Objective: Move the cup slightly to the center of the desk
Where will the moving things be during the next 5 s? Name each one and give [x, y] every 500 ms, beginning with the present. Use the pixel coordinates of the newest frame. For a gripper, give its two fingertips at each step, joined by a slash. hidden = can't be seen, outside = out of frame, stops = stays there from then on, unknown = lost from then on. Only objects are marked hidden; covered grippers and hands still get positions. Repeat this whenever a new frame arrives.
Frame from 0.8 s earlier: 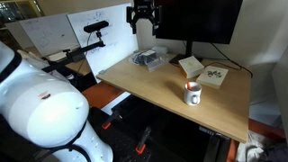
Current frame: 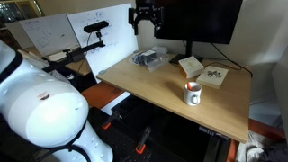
white mug: [193, 94] [193, 94] [193, 94] [193, 94] [193, 94] [193, 94] [193, 94] [193, 94] [193, 94] [192, 87] [188, 79]
orange marker: [190, 89] [190, 89] [190, 89] [190, 89] [190, 89] [190, 89] [190, 89] [190, 89] [190, 89] [189, 83] [185, 75]
gripper: [155, 36]/[138, 35] [177, 46]/[160, 44] [195, 61]/[179, 55] [193, 70]/[184, 63] [187, 74]/[184, 67] [190, 76]/[186, 69] [194, 82]/[189, 74] [192, 87]/[188, 81] [190, 89]/[188, 87] [191, 87]/[190, 86] [185, 73]/[185, 72]

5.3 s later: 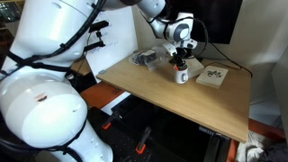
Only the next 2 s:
white mug: [181, 73] [177, 76] stops
orange marker: [178, 70] [174, 74] stops
gripper: [178, 70]/[178, 69] [174, 73]/[173, 72] [174, 72]/[172, 70] [177, 64]/[170, 59] [175, 58]/[167, 54]

